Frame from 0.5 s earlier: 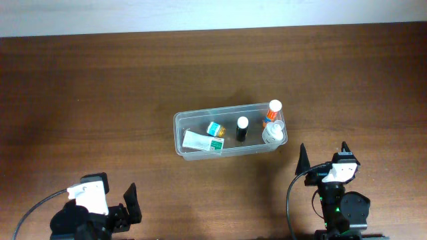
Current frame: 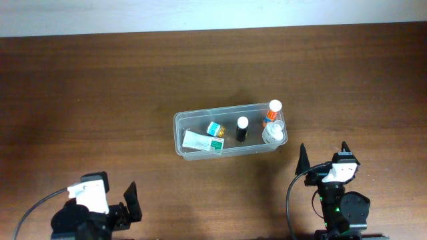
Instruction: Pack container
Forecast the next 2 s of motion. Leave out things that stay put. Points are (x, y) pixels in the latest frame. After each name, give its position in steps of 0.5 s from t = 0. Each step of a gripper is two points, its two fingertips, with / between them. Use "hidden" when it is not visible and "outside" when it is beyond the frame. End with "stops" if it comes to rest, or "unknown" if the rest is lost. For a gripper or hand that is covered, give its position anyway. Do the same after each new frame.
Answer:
robot's left gripper: (95, 190)/(134, 184) (100, 151)/(137, 148) (104, 155)/(140, 152) stops

